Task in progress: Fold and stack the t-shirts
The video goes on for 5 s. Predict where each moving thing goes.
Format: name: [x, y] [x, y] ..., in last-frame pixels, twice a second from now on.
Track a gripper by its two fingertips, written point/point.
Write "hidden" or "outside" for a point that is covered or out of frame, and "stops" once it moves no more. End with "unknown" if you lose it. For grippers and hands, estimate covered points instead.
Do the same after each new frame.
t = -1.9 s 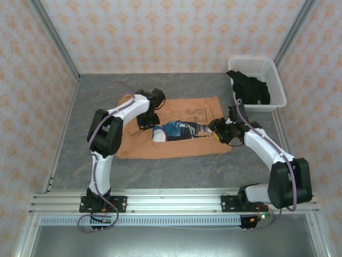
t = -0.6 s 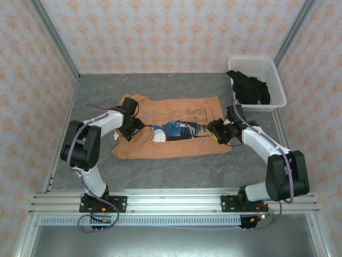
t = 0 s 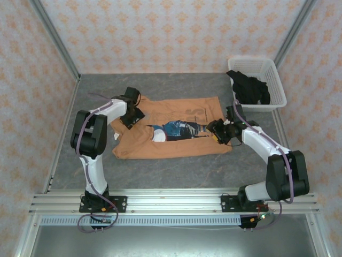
robot's left gripper: [132, 125]/[140, 119] [116, 135]/[123, 129] [106, 161]/[112, 154] [107, 154]/[112, 146] [112, 155]/[115, 149] [107, 157]/[107, 157] [104, 157]/[108, 150] [112, 159]/[115, 155] [116, 160]/[118, 157] [114, 156]/[114, 156] [111, 152]/[112, 152]
robot's right gripper: [208, 130]/[213, 137] [224, 135]/[227, 139] [223, 134]/[225, 136] [226, 136]/[226, 136] [226, 136]/[226, 136] [229, 139]/[229, 139] stops

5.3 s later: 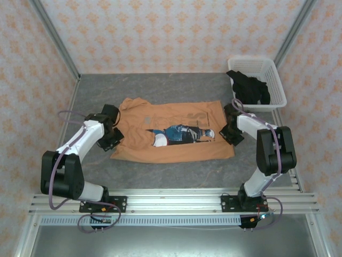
robot's left gripper: [114, 145]/[115, 145] [113, 142]/[114, 142] [111, 144]/[112, 144] [110, 146]/[115, 143] [116, 157]/[117, 156] [106, 166]/[108, 165] [103, 148]/[109, 144] [115, 122]/[120, 116] [115, 116]/[119, 111] [118, 114]/[120, 110] [118, 113]/[120, 110]
robot's right gripper: [229, 142]/[229, 142] [229, 142]/[229, 142] [229, 142]/[229, 142] [229, 134]/[233, 137] [227, 146]/[229, 148] [231, 153]/[232, 154] [231, 147]/[235, 150] [217, 113]/[223, 117] [212, 112]/[219, 116] stops

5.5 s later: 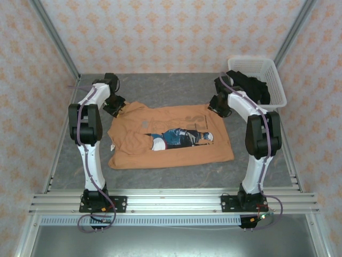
orange t-shirt: [170, 137] [170, 137] [170, 137] [170, 137] [170, 137] [170, 137] [170, 137] [170, 138] [170, 143] [171, 146] [171, 147]
robot's left gripper: [117, 115]/[121, 111] [119, 116]/[121, 113] [119, 110]/[119, 109] [119, 108]/[119, 108] [119, 108]/[119, 108] [120, 107]/[120, 107] [120, 101]/[120, 101] [116, 103]/[116, 102] [110, 133]/[110, 132] [112, 156]/[112, 156] [113, 163]/[113, 163]
robot's right gripper: [212, 109]/[218, 113] [212, 110]/[218, 113] [212, 109]/[217, 113] [212, 108]/[217, 111] [213, 99]/[219, 102] [214, 102]/[219, 104] [217, 103]/[217, 103] [223, 103]/[223, 103] [228, 116]/[228, 116] [231, 130]/[231, 130] [231, 135]/[232, 135]

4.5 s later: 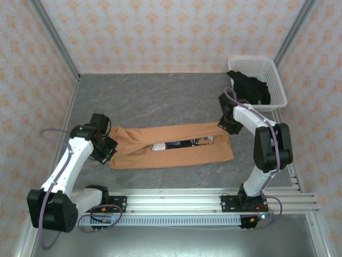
robot's left gripper: [112, 156]/[112, 156] [113, 163]/[113, 163] [113, 168]/[113, 168] [114, 167]/[115, 167] [118, 165]/[118, 165] [128, 165]/[128, 165] [134, 163]/[134, 163] [141, 152]/[141, 152] [139, 158]/[139, 158] [137, 158]/[137, 157] [122, 158]/[122, 158]
robot's right gripper: [231, 130]/[231, 130] [231, 135]/[232, 135] [231, 139]/[231, 139] [231, 139]/[233, 140] [233, 137]/[234, 138] [230, 136]/[232, 137] [229, 135]/[231, 136] [229, 134]/[231, 135] [229, 134]/[230, 135] [229, 137]/[230, 138] [229, 138]/[230, 139]

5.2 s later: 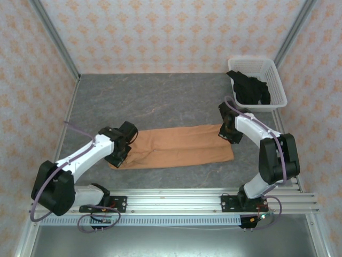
orange t-shirt: [172, 147] [172, 147] [172, 147] [173, 143] [178, 132] [181, 122] stops
robot's left gripper: [119, 160]/[119, 159] [116, 159]/[116, 159] [113, 150]/[122, 143] [126, 164]/[132, 158] [131, 132]/[136, 128] [157, 95]/[162, 90] [157, 89]/[163, 82] [149, 130]/[157, 125] [162, 167]/[170, 162] [167, 166]/[168, 165] [166, 166]/[167, 166]
robot's right gripper: [229, 139]/[231, 140] [229, 142]/[231, 143] [223, 136]/[229, 139] [220, 134]/[224, 135] [224, 145]/[226, 146] [200, 158]/[203, 160] [191, 155]/[197, 161] [205, 145]/[213, 151] [201, 156]/[209, 160] [201, 159]/[207, 161] [204, 161]/[204, 161]

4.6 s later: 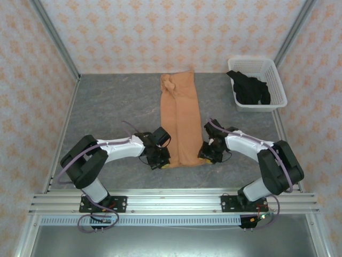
orange t-shirt: [182, 120] [180, 122] [180, 126] [180, 118] [179, 114] [179, 111] [179, 110] [179, 110] [179, 110] [179, 107] [178, 106]
robot's left gripper: [167, 165]/[167, 165] [165, 166]/[166, 166] [159, 173]/[159, 172] [159, 149]/[159, 149] [159, 123]/[159, 123] [162, 114]/[163, 114] [149, 116]/[154, 112] [155, 143]/[160, 138] [158, 143]/[162, 138] [163, 137]/[163, 136] [162, 102]/[162, 102]
robot's right gripper: [201, 158]/[206, 161] [203, 162]/[203, 162] [202, 170]/[202, 170] [202, 148]/[202, 148] [196, 119]/[196, 119] [195, 112]/[195, 112] [199, 107]/[205, 111] [200, 133]/[207, 139] [197, 135]/[202, 140] [198, 138]/[200, 139] [196, 104]/[197, 104]

